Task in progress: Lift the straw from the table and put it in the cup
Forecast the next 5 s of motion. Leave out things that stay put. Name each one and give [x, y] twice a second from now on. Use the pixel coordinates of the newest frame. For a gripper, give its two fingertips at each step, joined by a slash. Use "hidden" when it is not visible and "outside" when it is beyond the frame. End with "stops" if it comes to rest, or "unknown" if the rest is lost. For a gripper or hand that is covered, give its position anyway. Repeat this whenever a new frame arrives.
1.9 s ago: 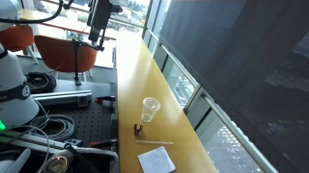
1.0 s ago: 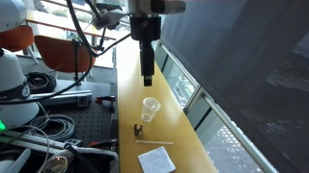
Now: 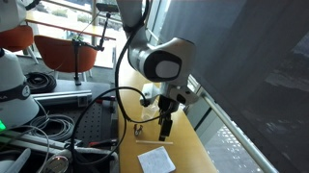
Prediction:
gripper: [162, 139]/[161, 125] [162, 141]/[160, 127] [155, 137]/[155, 122] [156, 139]/[156, 125] [158, 146]/[157, 131] [158, 148]/[158, 133] [159, 146]/[158, 132] [156, 143]/[156, 130] [156, 142]/[156, 130] [157, 141]/[157, 136] [157, 141]/[157, 140]

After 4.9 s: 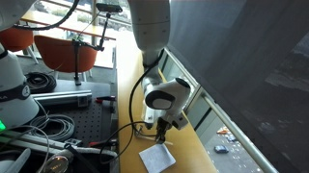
clear plastic straw: [155, 140] [162, 130] [169, 120] [157, 105] [143, 88] [137, 86] [141, 89] [145, 93] stops
gripper: [157, 141]/[157, 140] [161, 138]/[161, 136] [174, 123]/[173, 121] [162, 110]/[162, 109] [145, 91]/[145, 90] [137, 88]/[137, 86] [140, 91]/[141, 90] [144, 94]/[144, 93] [144, 94]/[144, 93] [145, 96]/[145, 94] [143, 94]/[143, 93]

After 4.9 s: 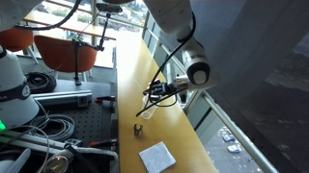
clear plastic straw: [144, 93] [144, 92] [144, 91] [144, 92] [145, 92] [145, 93] [147, 94] [148, 97] stops
gripper: [143, 95]/[143, 93] [143, 94]/[143, 93] [143, 93]/[143, 91] [143, 91]/[143, 90] [143, 92]/[144, 91] [145, 95]/[145, 94] [145, 96]/[145, 95] [148, 100]/[149, 94] [154, 96]/[155, 83] [155, 88]/[151, 76] [156, 88]/[148, 77]

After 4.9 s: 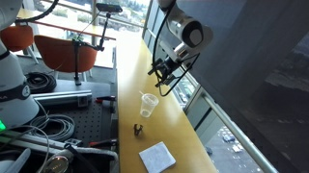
gripper: [156, 87]/[149, 75] [154, 93]/[144, 83] [152, 92]/[142, 82] [156, 92]/[142, 83] [153, 93]/[139, 85] [154, 94]/[139, 88] [152, 97]/[137, 89] [153, 98]/[138, 91] [154, 98]/[139, 91] [156, 98]/[140, 92] [160, 100]/[145, 94]

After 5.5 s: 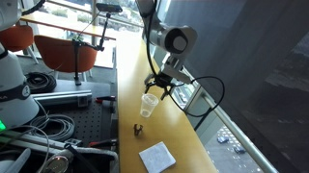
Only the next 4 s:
gripper: [161, 100]/[146, 94] [156, 99]/[141, 93] [158, 98]/[144, 94] [154, 96]/[141, 93] [155, 94]/[142, 91] [154, 97]/[143, 96] [154, 99]/[144, 99] [159, 94]/[150, 95] [166, 88]/[157, 89]

